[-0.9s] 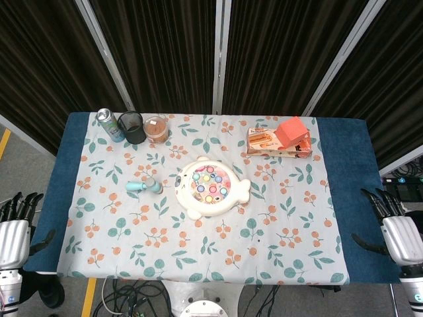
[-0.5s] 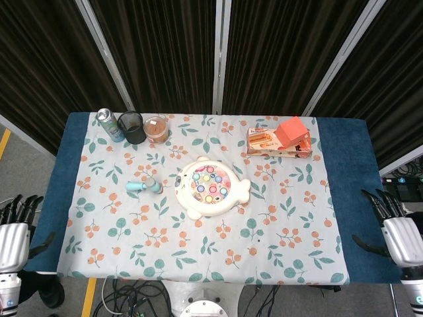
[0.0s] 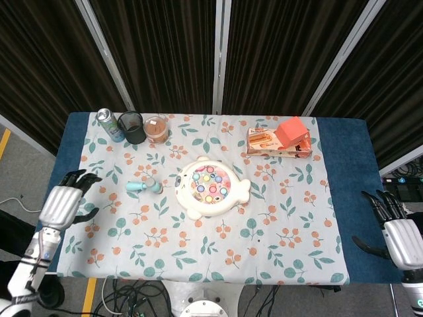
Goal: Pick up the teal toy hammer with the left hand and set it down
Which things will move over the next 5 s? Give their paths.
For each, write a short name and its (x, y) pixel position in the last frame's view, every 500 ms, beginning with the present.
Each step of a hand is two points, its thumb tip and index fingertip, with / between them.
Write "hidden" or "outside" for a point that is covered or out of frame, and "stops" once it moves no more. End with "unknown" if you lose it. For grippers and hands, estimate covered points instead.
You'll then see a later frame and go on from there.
teal toy hammer: (146, 186) (146, 186) (146, 186) (146, 186) (146, 186) (147, 183) (165, 170) (183, 171) (186, 172) (187, 172) (172, 174)
left hand: (98, 209)/(102, 179) (129, 197)/(134, 176) (144, 193)/(147, 177) (146, 192)/(147, 178) (147, 190)/(146, 178) (146, 188)/(146, 177) (166, 175)/(167, 164) (182, 175)/(184, 165) (185, 175)/(187, 165) (186, 176)/(188, 166) (172, 178)/(173, 167)

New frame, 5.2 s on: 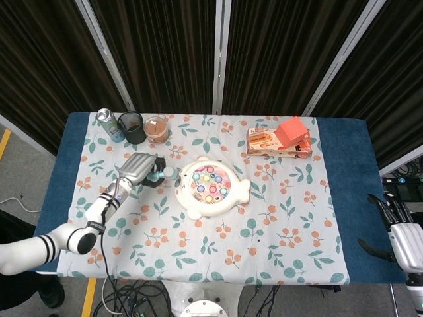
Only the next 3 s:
teal toy hammer: (163, 174) (151, 185) (150, 185) (149, 186) (147, 190) stops
left hand: (163, 179)/(163, 168) (151, 190)/(151, 179) (149, 191)/(152, 179) (148, 194)/(152, 178) (147, 197)/(152, 178) (137, 194)/(143, 173) (126, 189)/(130, 162)

